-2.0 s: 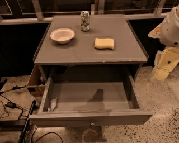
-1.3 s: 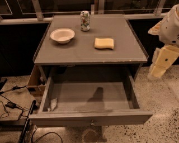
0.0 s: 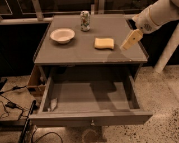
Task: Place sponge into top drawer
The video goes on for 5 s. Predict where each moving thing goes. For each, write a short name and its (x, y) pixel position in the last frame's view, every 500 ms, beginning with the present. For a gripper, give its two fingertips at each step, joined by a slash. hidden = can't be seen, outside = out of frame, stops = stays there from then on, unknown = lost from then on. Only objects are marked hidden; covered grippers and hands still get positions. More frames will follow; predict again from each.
yellow sponge: (104, 44) (104, 44) (104, 44) (104, 44) (104, 44) (104, 44) (104, 44) (102, 44) (101, 45) (100, 45) (99, 44)
robot gripper: (122, 49)/(132, 18) (120, 49)/(130, 19) (115, 48)/(125, 20) (109, 48)/(119, 22) (102, 49)/(113, 26) (100, 50)/(111, 29) (98, 52)/(110, 33) (98, 51)/(107, 37) (98, 51)/(103, 41) (98, 50)/(102, 40) (97, 50)/(101, 40)

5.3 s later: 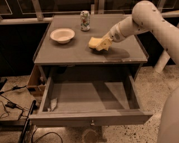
yellow sponge: (99, 44) (101, 48) (104, 53) (104, 61) (102, 77) (100, 88) (100, 89) (99, 89) (97, 88) (95, 88) (93, 90)
robot gripper: (97, 49)/(101, 39) (99, 55)/(103, 43) (101, 60)/(105, 47) (102, 69)/(105, 55) (99, 85)/(102, 70) (98, 96)/(100, 81) (98, 96)/(100, 81) (97, 97)/(99, 81) (95, 96)/(96, 81) (93, 95)/(95, 81) (92, 97)/(94, 83)

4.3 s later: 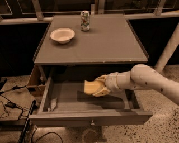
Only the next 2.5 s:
yellow sponge: (95, 88) (94, 90) (93, 91) (93, 90) (93, 90) (93, 91)
robot gripper: (93, 95)/(95, 80) (92, 96)/(94, 83) (91, 97)/(93, 85) (91, 97)/(93, 84) (91, 96)/(93, 83) (93, 101)/(97, 77)

